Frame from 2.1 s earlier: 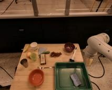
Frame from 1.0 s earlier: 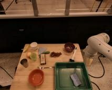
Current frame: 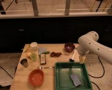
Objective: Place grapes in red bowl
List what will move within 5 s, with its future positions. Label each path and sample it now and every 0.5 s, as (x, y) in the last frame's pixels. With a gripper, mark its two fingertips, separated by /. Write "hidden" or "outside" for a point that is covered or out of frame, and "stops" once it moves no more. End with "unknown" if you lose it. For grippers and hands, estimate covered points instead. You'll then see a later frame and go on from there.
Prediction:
robot's right gripper: (80, 62)/(76, 50) (76, 60)/(71, 48) (73, 59)/(68, 47) (69, 57)/(64, 47) (67, 57)/(62, 46) (65, 56)/(60, 46) (64, 56)/(58, 46) (62, 55)/(57, 46) (61, 55)/(56, 46) (60, 56)/(55, 47) (60, 57)/(55, 48)

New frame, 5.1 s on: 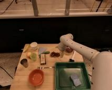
bunch of dark red grapes: (56, 54) (56, 54) (56, 54) (56, 54) (56, 54) (56, 55) (56, 55) (58, 55) (59, 55) (59, 55) (60, 55)
robot's right gripper: (60, 57)/(55, 48) (59, 58)/(55, 49) (59, 58)/(55, 50) (59, 58)/(55, 51) (59, 58)/(55, 52) (58, 57)/(56, 52) (58, 56)/(57, 53) (59, 53)/(58, 52) (60, 54)/(58, 51) (61, 55)/(59, 51) (62, 55)/(59, 51)

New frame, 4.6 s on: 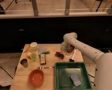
robot's right gripper: (61, 55)/(59, 51) (62, 55)/(59, 51) (63, 56)/(59, 51) (63, 57)/(59, 51) (62, 55)/(60, 51) (64, 56)/(60, 51) (64, 56)/(60, 52) (64, 58)/(59, 51) (63, 56)/(60, 52) (63, 57)/(60, 54) (62, 54)/(61, 53)

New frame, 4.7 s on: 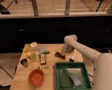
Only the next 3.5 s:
robot's right gripper: (62, 55)/(61, 54) (63, 55)/(60, 52) (65, 58)/(59, 52) (64, 57)/(59, 52) (64, 58)/(59, 53) (64, 58)/(59, 53) (65, 59)/(58, 51) (65, 58)/(58, 50)

